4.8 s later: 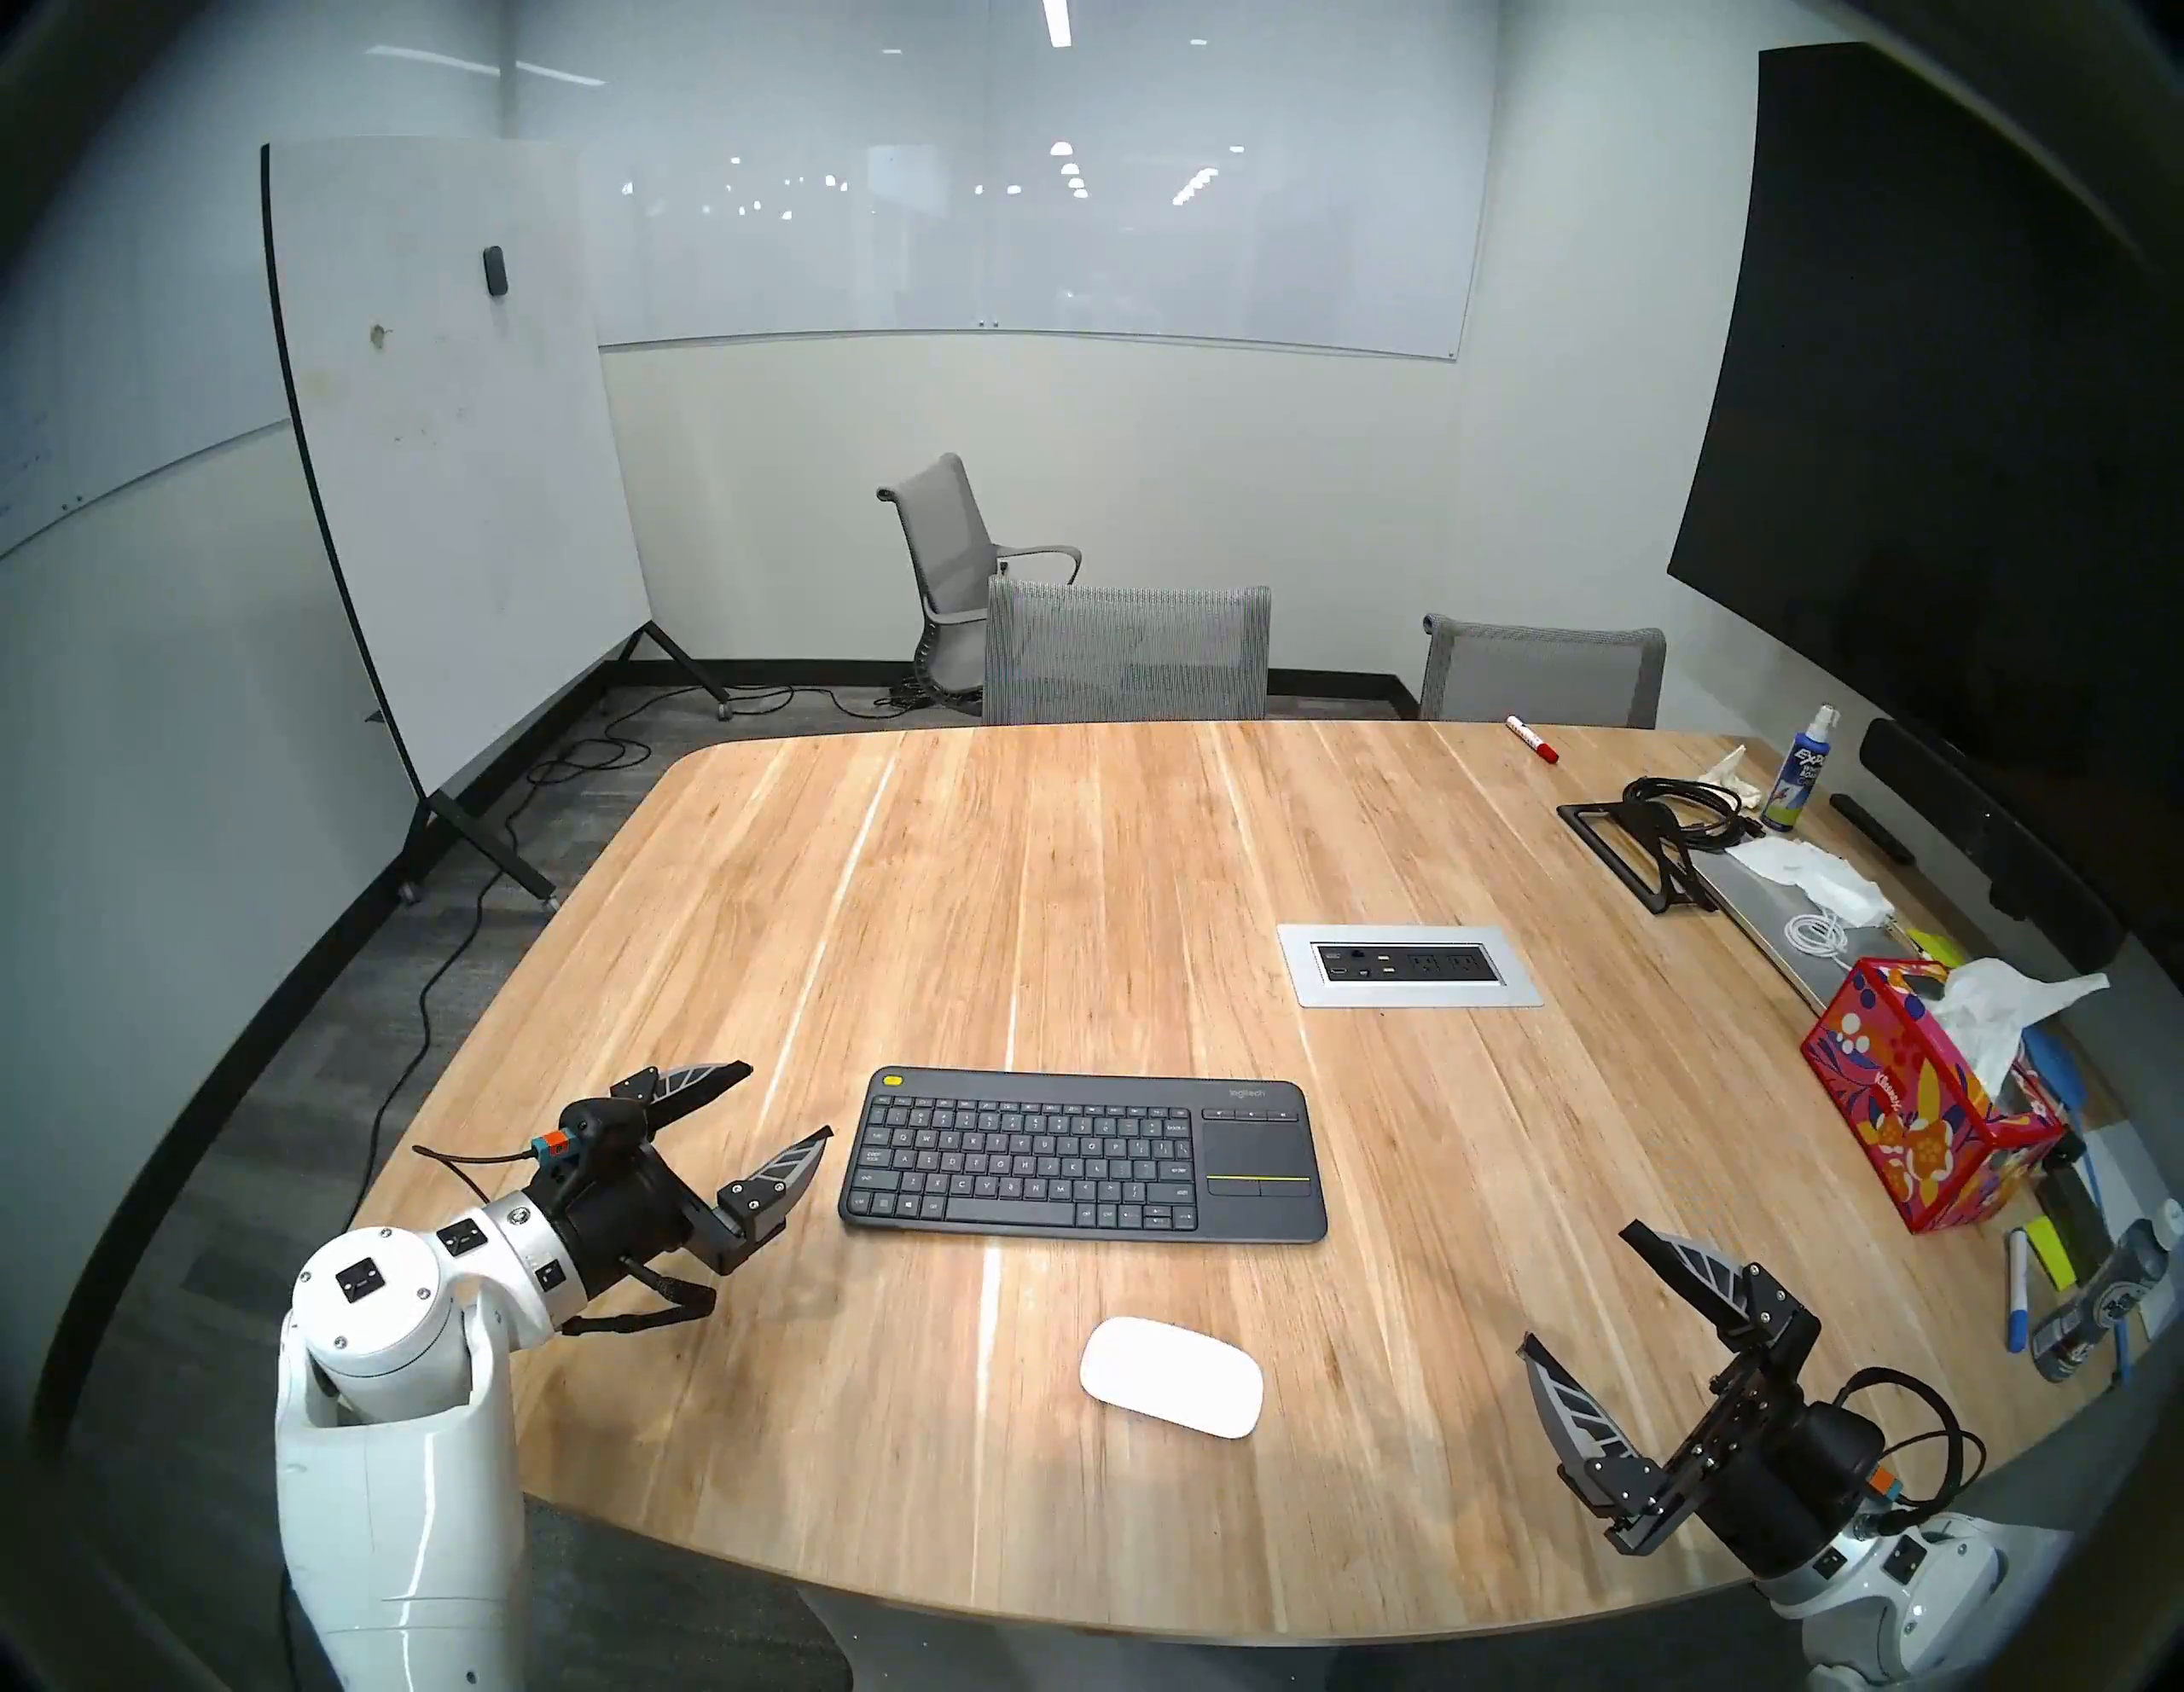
robot's right gripper: (1614, 1231)/(1522, 1333) (1534, 1277)/(1463, 1397) (1478, 1299)/(1422, 1416) (1424, 1304)/(1379, 1428) (1360, 1304)/(1319, 1428) (1309, 1306)/(1271, 1426) (1270, 1339)/(1240, 1466) (1264, 1358)/(1237, 1486) (1263, 1351)/(1236, 1477) (1249, 1350)/(1225, 1474) (1233, 1351)/(1211, 1474)

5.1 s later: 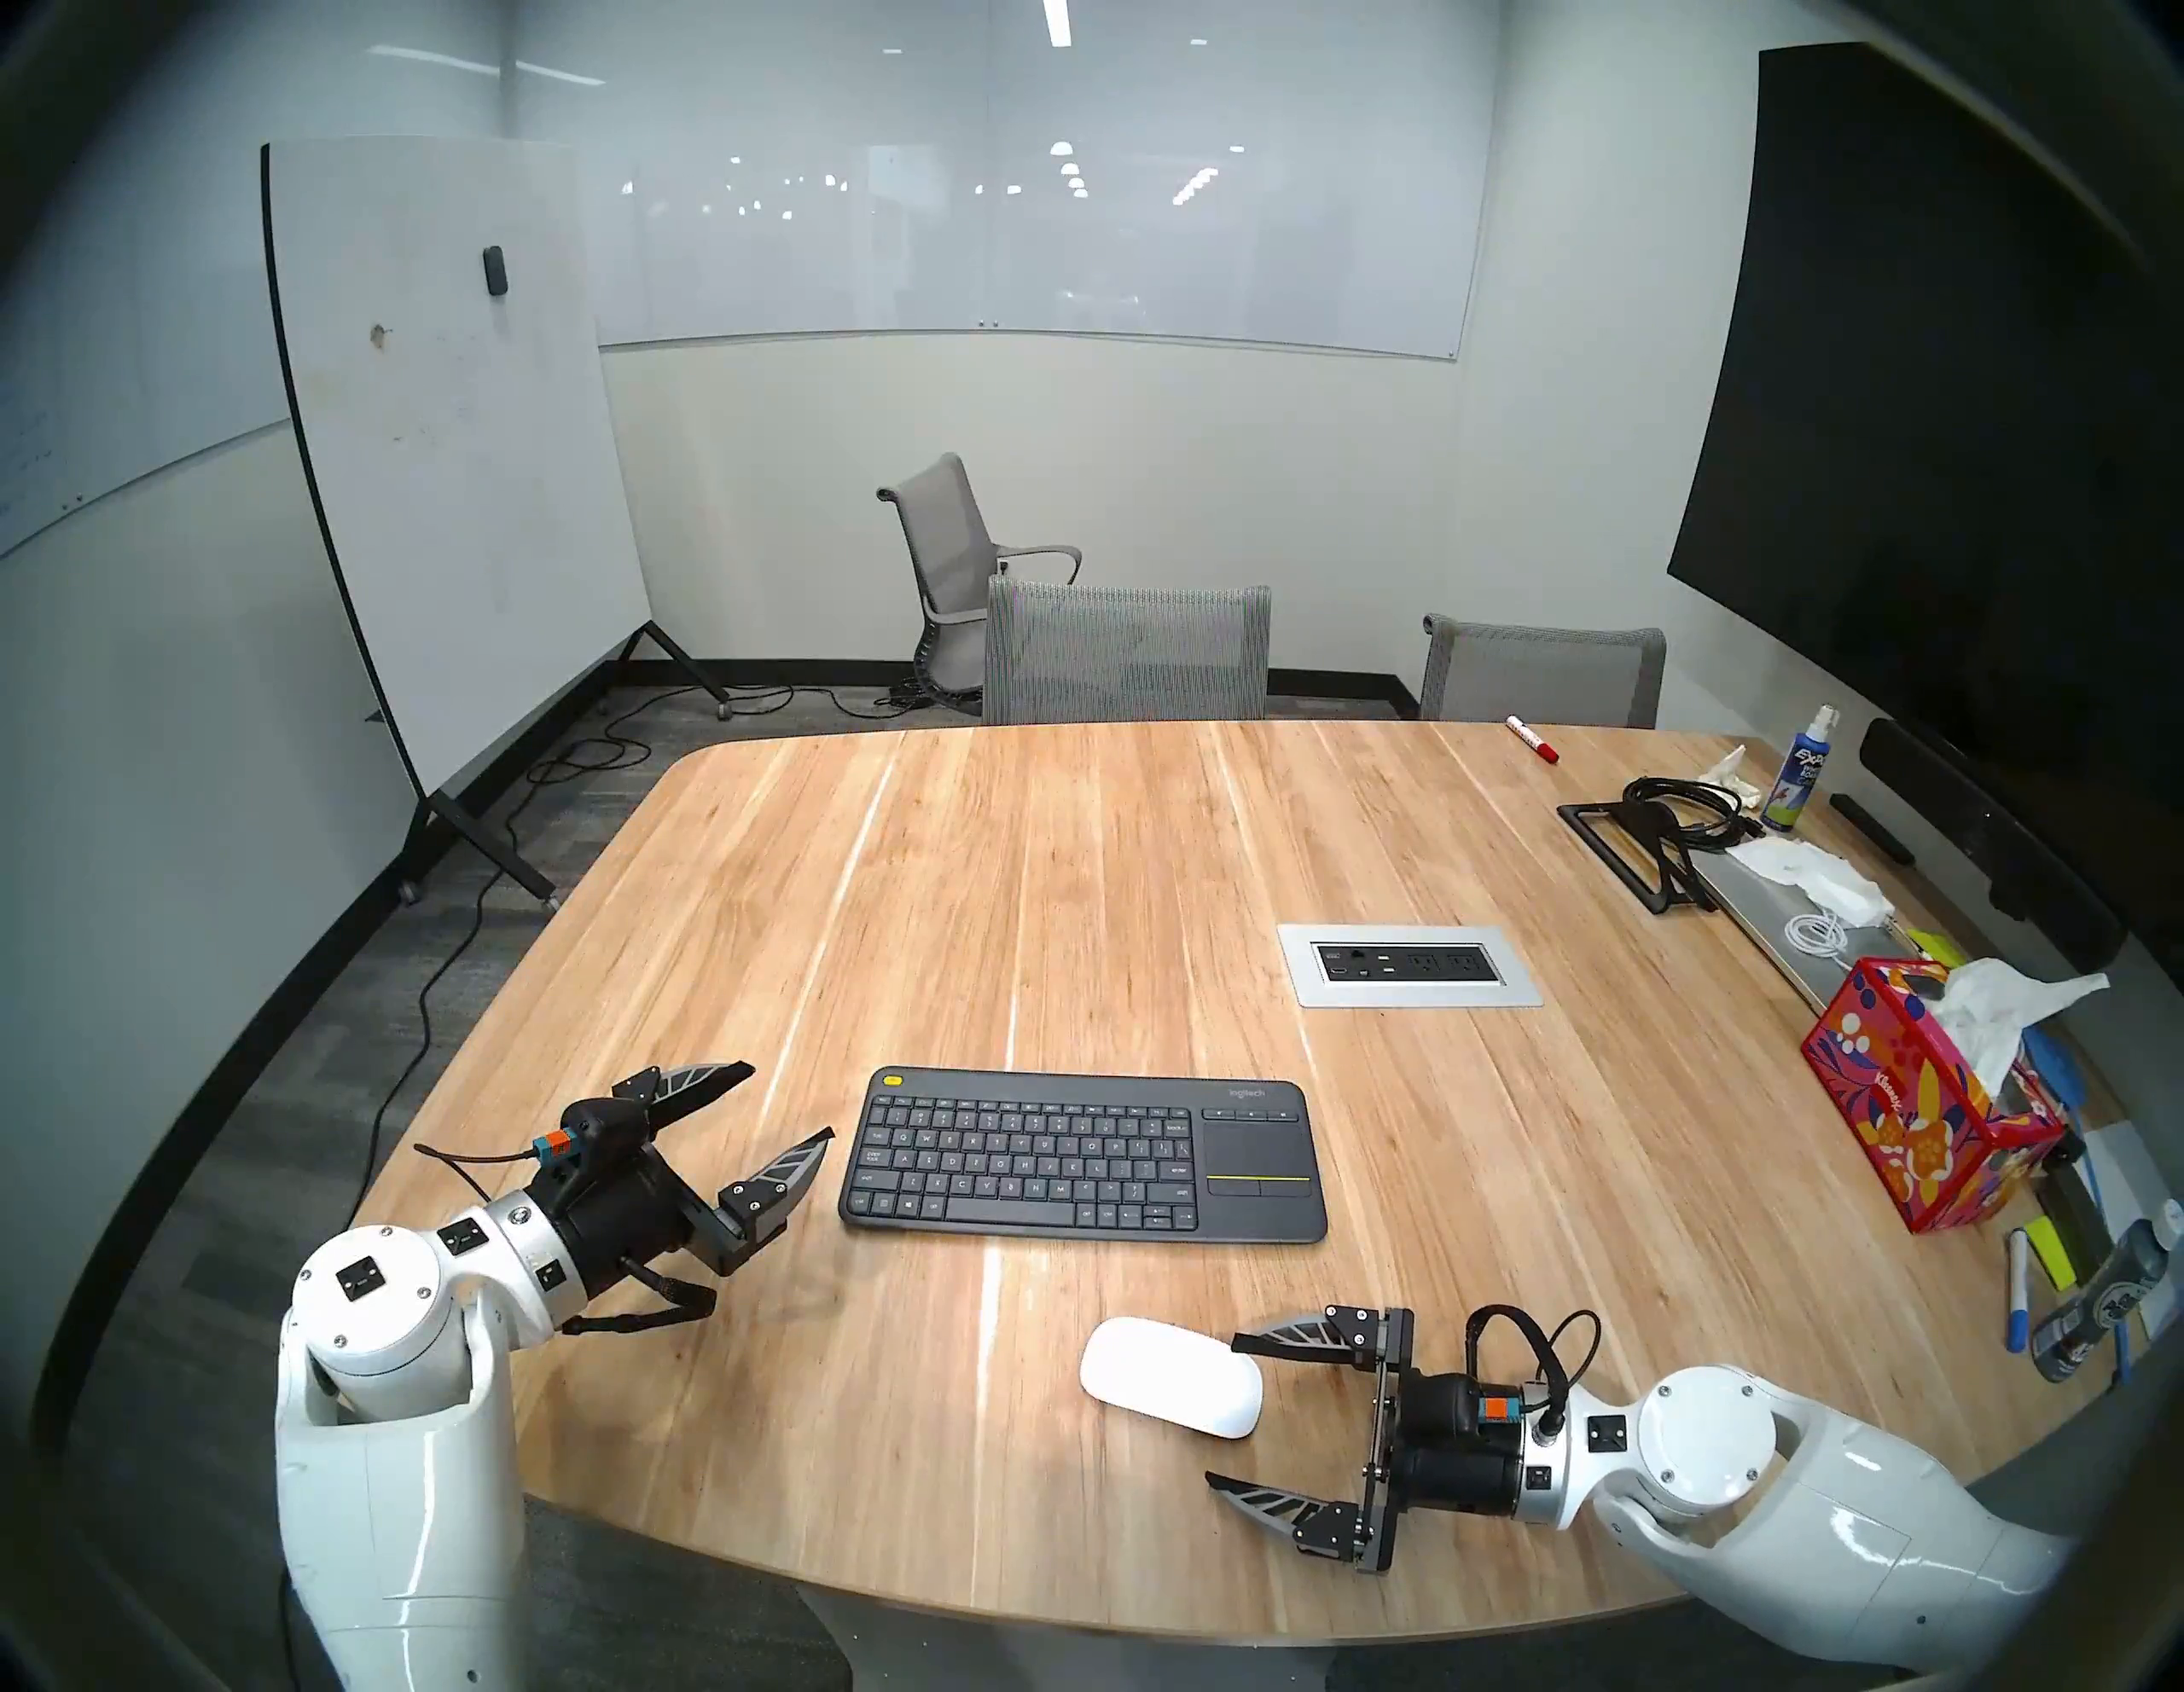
white computer mouse: (1170, 1378) (1170, 1378) (1170, 1378) (1170, 1378) (1166, 1372) (1173, 1361) (1213, 1350) (1281, 1339) (1346, 1320) (1393, 1306) (1409, 1303)
robot's right gripper: (1232, 1348)/(1210, 1471) (1229, 1337)/(1206, 1457) (1229, 1327)/(1204, 1440) (1222, 1332)/(1199, 1447) (1218, 1351)/(1204, 1456) (1215, 1351)/(1205, 1407) (1265, 1347)/(1256, 1397) (1329, 1342)/(1319, 1389) (1395, 1325)/(1383, 1367) (1438, 1316)/(1426, 1355) (1460, 1277)/(1426, 1362)

